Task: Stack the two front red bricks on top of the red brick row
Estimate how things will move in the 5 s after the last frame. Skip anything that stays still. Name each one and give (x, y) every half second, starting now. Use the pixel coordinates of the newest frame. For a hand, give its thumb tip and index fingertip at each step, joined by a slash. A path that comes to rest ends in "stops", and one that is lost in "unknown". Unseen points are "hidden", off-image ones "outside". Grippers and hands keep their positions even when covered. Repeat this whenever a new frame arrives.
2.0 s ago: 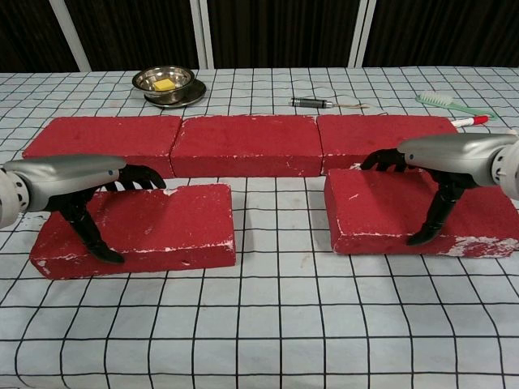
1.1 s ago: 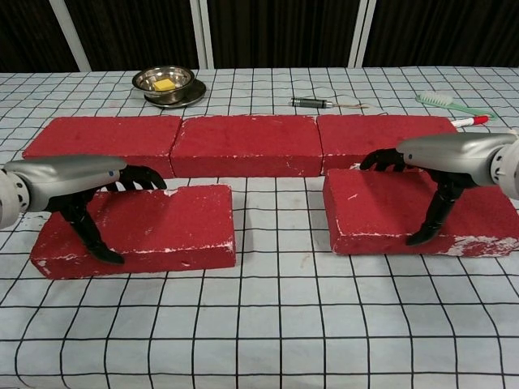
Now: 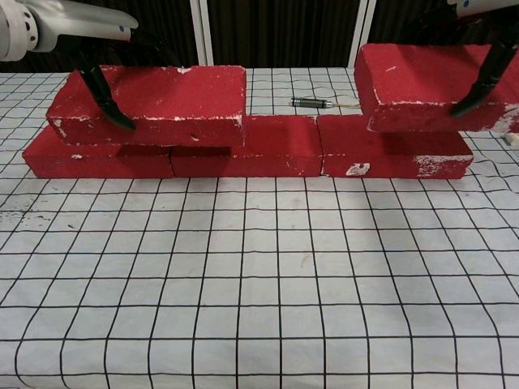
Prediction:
red brick with chipped edges: (152, 105) (162, 82) (162, 100) (163, 107) (163, 111) (164, 113) stops
red brick with white patch: (448, 88) (388, 83) (351, 113) (337, 114) (331, 114) (331, 115) (330, 119) (329, 121) stops
left robot hand: (133, 127)/(178, 66) (147, 100)/(183, 49) (145, 117)/(186, 67) (146, 123)/(189, 75) (146, 127)/(189, 79) (148, 129)/(189, 82) (150, 131)/(189, 84) (149, 131)/(188, 84) stops
right robot hand: (452, 113)/(401, 44) (372, 98)/(341, 46) (332, 127)/(301, 80) (319, 129)/(289, 82) (313, 129)/(284, 82) (313, 131)/(285, 84) (313, 134)/(285, 87) (311, 136)/(285, 89) stops

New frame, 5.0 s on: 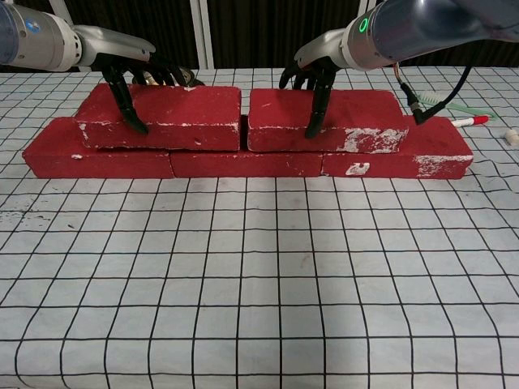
left robot hand: (146, 132)/(185, 86) (148, 135)/(186, 88) (148, 135)/(186, 88) (146, 135)/(184, 88) (146, 135)/(184, 88) (145, 135)/(183, 88) (148, 135)/(187, 88) (152, 135)/(191, 88) (152, 135)/(190, 88) (154, 136)/(192, 89) (155, 136)/(195, 89)
right robot hand: (308, 136)/(281, 88) (310, 137)/(282, 85) (310, 138)/(282, 87) (309, 136)/(281, 85) (310, 138)/(281, 87) (307, 133)/(278, 80) (309, 126)/(279, 72) (330, 92)/(304, 34) (347, 88)/(320, 28) (355, 89)/(334, 31) (358, 93)/(336, 36)

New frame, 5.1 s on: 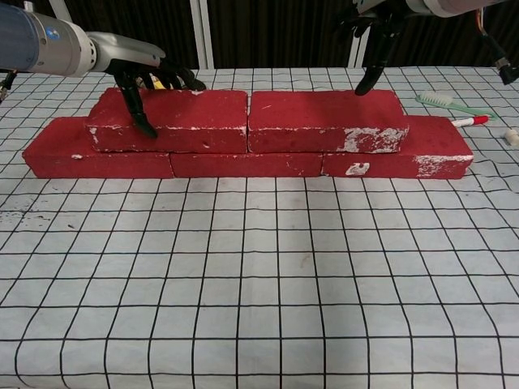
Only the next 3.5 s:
left robot hand: (156, 136)/(195, 89) (156, 138)/(197, 90) (156, 139)/(197, 89) (155, 139)/(196, 87) (149, 128)/(191, 72) (139, 100)/(179, 36) outside outside
right robot hand: (358, 94)/(337, 36) (362, 95)/(339, 38) (365, 97)/(342, 40) (368, 99)/(344, 42) (373, 95)/(348, 38) (389, 81)/(357, 15) outside outside

